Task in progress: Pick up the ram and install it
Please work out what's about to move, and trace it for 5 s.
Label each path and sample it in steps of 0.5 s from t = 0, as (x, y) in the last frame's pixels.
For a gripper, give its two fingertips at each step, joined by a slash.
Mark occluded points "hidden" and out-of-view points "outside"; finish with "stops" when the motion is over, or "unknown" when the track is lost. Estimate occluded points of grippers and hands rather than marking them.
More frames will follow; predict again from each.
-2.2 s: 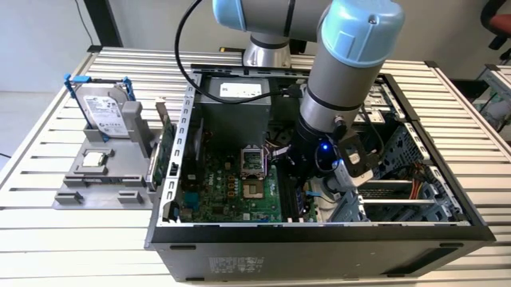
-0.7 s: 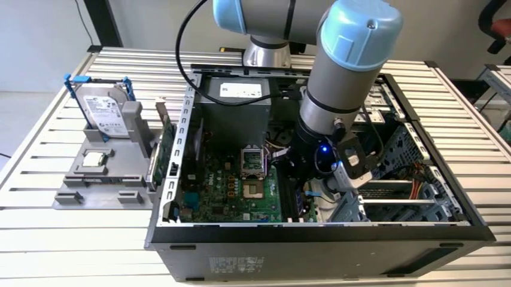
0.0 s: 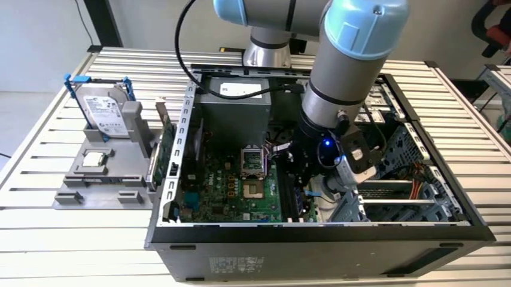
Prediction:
gripper: (322, 180)/(278, 178) (326, 173)/(280, 171) (323, 169)/(286, 167) (303, 171)/(303, 171) stops

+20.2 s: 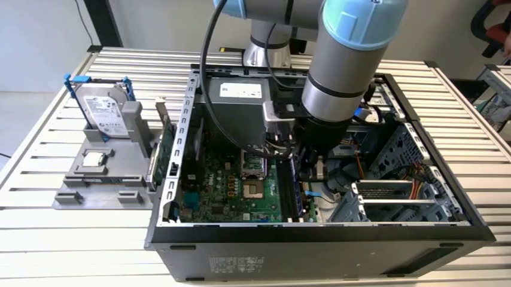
gripper: (301, 178)/(301, 178) (299, 176)/(299, 176) (299, 177)/(299, 177) (299, 179)/(299, 179) (298, 178)/(298, 178) (301, 172)/(301, 172) (303, 165)/(303, 165) (306, 157)/(306, 157) (309, 149)/(309, 149) (312, 140)/(312, 140) (315, 132)/(315, 132)

